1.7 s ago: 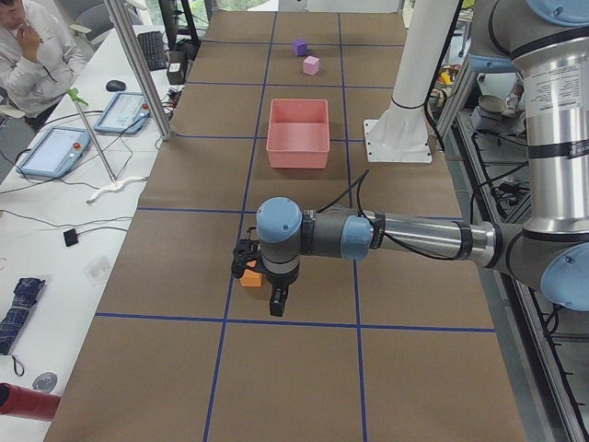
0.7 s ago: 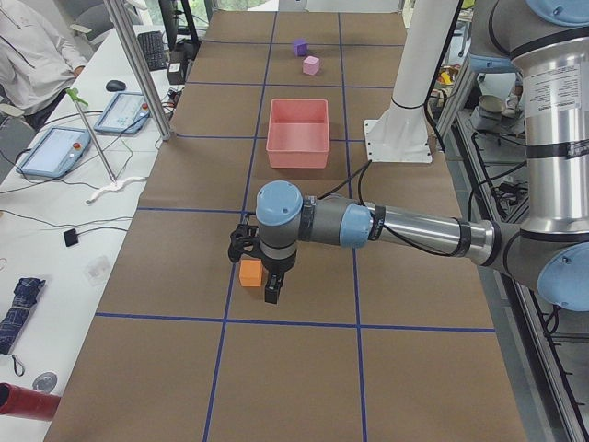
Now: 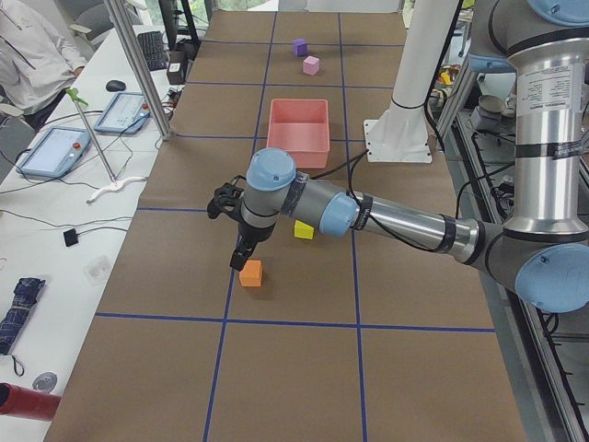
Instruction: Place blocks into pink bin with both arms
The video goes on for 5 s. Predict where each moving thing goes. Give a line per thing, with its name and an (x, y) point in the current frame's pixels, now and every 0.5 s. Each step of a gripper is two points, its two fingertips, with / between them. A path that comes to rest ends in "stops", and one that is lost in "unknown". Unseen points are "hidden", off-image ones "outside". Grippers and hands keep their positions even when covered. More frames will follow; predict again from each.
orange block: (250, 274) (250, 274) (250, 274) (250, 274) (250, 273) (250, 272) (249, 271) (260, 234) (274, 182) (288, 131) (290, 127)
robot's left gripper: (239, 267)/(256, 240) (229, 268)/(245, 241) (233, 278)/(244, 250) (240, 280)/(246, 254) (244, 280)/(249, 255) (246, 281)/(252, 257) (244, 279)/(248, 263) (244, 247)/(248, 234) (252, 178)/(254, 165) (282, 132)/(282, 122) (295, 122)/(294, 112)
robot's right gripper: outside outside (289, 1)/outside (289, 1)/outside (289, 1)/outside (289, 2)/outside (290, 2)/outside (290, 2)/outside (290, 2)/outside (289, 5)/outside (287, 15)/(285, 10)

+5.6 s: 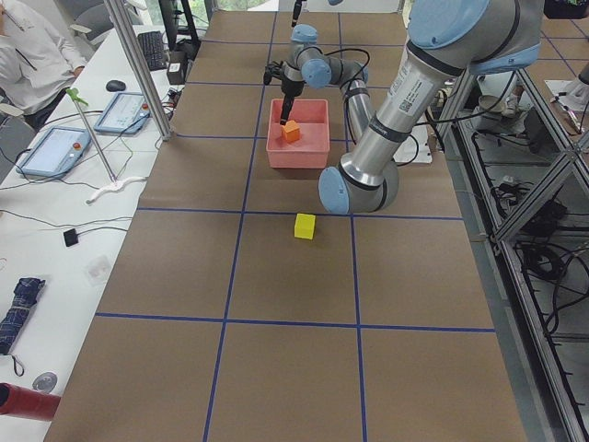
pink block: hidden hidden (311, 65) (311, 65) (311, 65) (311, 65) (301, 65) (291, 67) (293, 83) (302, 109) (309, 128)
robot's left gripper: (283, 125)/(287, 111) (260, 145)/(269, 131) (259, 146)/(268, 132) (259, 146)/(268, 132) (259, 146)/(268, 132) (259, 146)/(268, 132) (251, 157)/(263, 143) (252, 203)/(267, 186) (267, 232)/(278, 211) (273, 241)/(282, 219) (285, 241)/(290, 219)
robot's right gripper: (293, 30)/(294, 24) (300, 45)/(304, 39) (303, 59)/(309, 52) (305, 65)/(311, 58) (306, 69)/(312, 61) (307, 70)/(311, 64) (299, 67)/(302, 63) (283, 70)/(286, 65) (291, 82)/(293, 76) (302, 98)/(303, 89) (300, 87)/(300, 76)

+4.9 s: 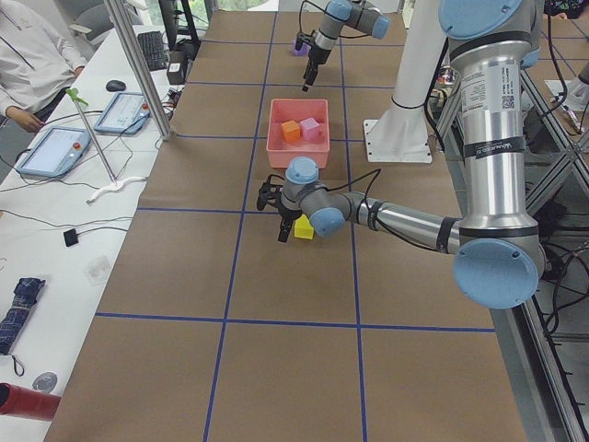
yellow block: (305, 226) (305, 226) (305, 226) (304, 222) (301, 196) (298, 170) (295, 145) (295, 123) (303, 129) (312, 135) (318, 139)
robot's left gripper: (282, 240)/(288, 218) (293, 237)/(297, 215) (301, 234)/(305, 213) (306, 237)/(311, 216) (306, 235)/(310, 218) (306, 209)/(309, 197) (297, 146)/(299, 135) (297, 126)/(299, 113) (292, 130)/(299, 116) stops
robot's right gripper: (304, 92)/(304, 81) (286, 69)/(286, 58) (277, 48)/(274, 38) (275, 37)/(272, 27) (277, 29)/(272, 19) (279, 13)/(273, 5) (286, 18)/(280, 10) (290, 21)/(285, 13) (296, 26)/(291, 19) (297, 40)/(292, 33) (300, 47)/(294, 39)

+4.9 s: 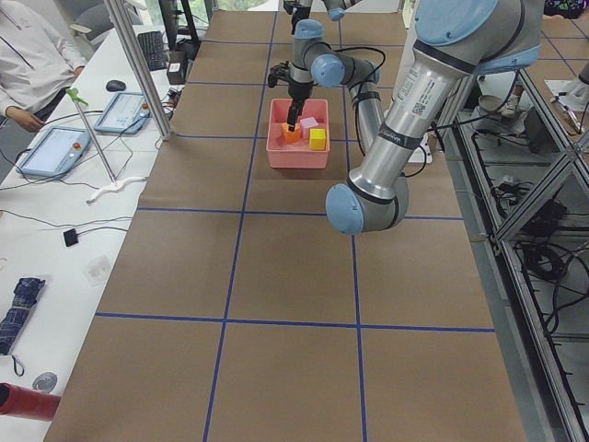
purple block: hidden hidden hidden hidden hidden (277, 46) (281, 70) (286, 94) (285, 129) (286, 141) (286, 142)
robot's left gripper: (291, 132)/(298, 117) (291, 133)/(298, 118) (291, 133)/(298, 119) (288, 134)/(296, 120) (263, 161)/(277, 146) (239, 211)/(258, 193) (232, 258)/(250, 234) (231, 262)/(248, 237) (231, 262)/(248, 237) (232, 264)/(249, 239) (240, 275)/(255, 248)
robot's right gripper: (299, 46)/(293, 38) (302, 48)/(296, 41) (302, 53)/(297, 45) (299, 54)/(295, 49) (284, 55)/(282, 51) (275, 50)/(275, 46) (275, 67)/(276, 62) (284, 97)/(287, 91) (287, 118)/(292, 110) (285, 115)/(291, 104) (264, 86)/(268, 76)

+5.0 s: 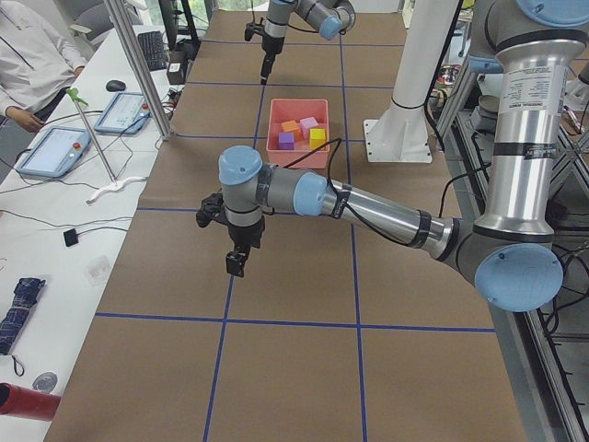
robot's left gripper: (240, 275)/(255, 248) (252, 297)/(263, 268) (271, 313)/(281, 281) (277, 320)/(287, 286) (280, 324)/(289, 290) (283, 326)/(291, 291) stops
robot's right gripper: (264, 86)/(268, 76) (249, 49)/(249, 39) (252, 22)/(248, 13) (266, 8)/outside (288, 5)/outside (299, 5)/outside (301, 6)/outside stops

